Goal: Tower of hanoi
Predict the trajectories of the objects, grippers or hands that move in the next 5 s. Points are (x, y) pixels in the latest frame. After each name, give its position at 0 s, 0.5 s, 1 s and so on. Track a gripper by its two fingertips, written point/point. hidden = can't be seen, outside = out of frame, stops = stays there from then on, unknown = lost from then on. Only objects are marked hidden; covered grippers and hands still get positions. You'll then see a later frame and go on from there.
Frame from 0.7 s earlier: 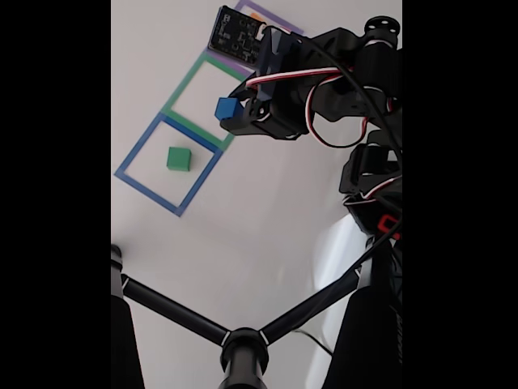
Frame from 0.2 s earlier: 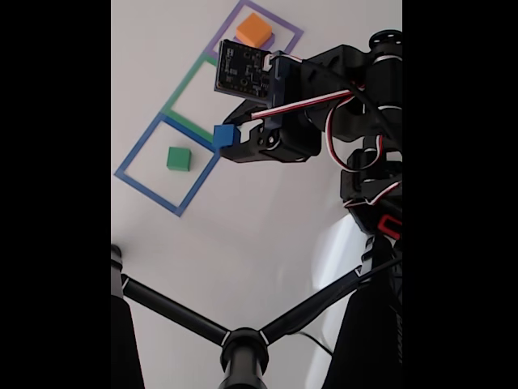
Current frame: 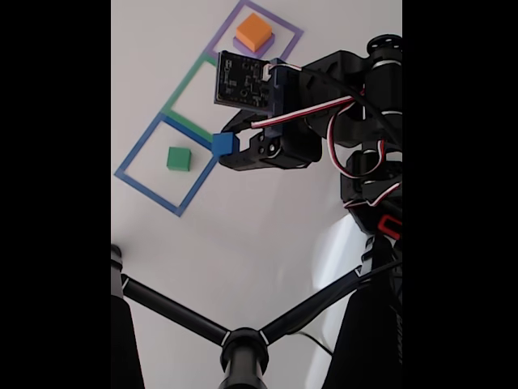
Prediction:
small blue cube: (224, 144) (201, 151) (182, 153) (176, 154) stops
black robot gripper: (219, 160)/(223, 134) (196, 164)/(199, 141) (176, 165)/(181, 144) (171, 165)/(175, 144) (171, 167)/(175, 146) (170, 168)/(174, 147) (166, 179)/(173, 145) (202, 139)/(209, 111) (248, 86)/(254, 68) (307, 39)/(313, 30) (336, 30)/(351, 19)

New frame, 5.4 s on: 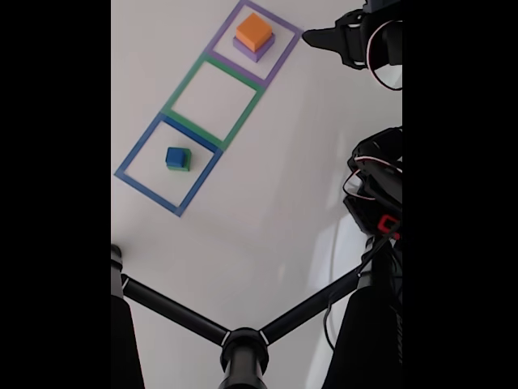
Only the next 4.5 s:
orange block: (254, 32) (254, 32) (254, 32) (254, 32) (254, 32) (254, 32) (254, 32) (254, 32) (255, 29) (247, 23)
black robot gripper: (303, 36)/(362, 0) (278, 43)/(333, 10) (253, 51)/(304, 19) (241, 55)/(288, 22) (232, 52)/(278, 19) (231, 48)/(271, 20) (232, 44)/(268, 21) (234, 43)/(267, 22) (240, 40)/(268, 23) (233, 34)/(261, 18)

